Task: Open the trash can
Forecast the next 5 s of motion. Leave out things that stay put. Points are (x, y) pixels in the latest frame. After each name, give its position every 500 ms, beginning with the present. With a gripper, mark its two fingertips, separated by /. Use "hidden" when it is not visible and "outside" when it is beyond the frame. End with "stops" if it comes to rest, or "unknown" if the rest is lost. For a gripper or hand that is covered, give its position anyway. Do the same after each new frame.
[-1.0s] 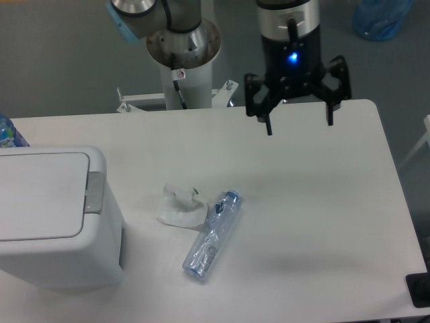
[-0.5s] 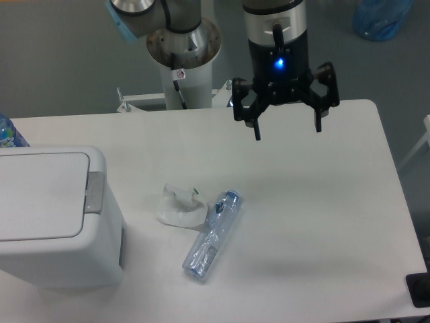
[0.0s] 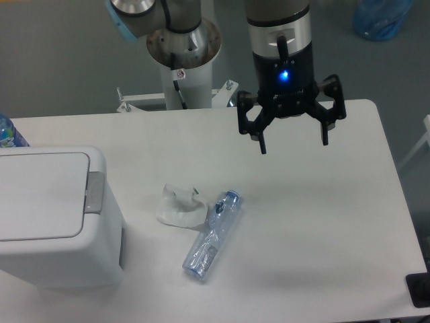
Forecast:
gripper: (318, 158)/(262, 166) (272, 180)/(217, 187) (215, 200)/(162, 210) (174, 206)/(121, 211) (154, 208)/(101, 210) (153, 207)/(100, 210) (152, 208)/(100, 211) (150, 209)/(98, 211) (150, 209)/(98, 211) (166, 212)/(109, 215) (259, 200)/(204, 211)

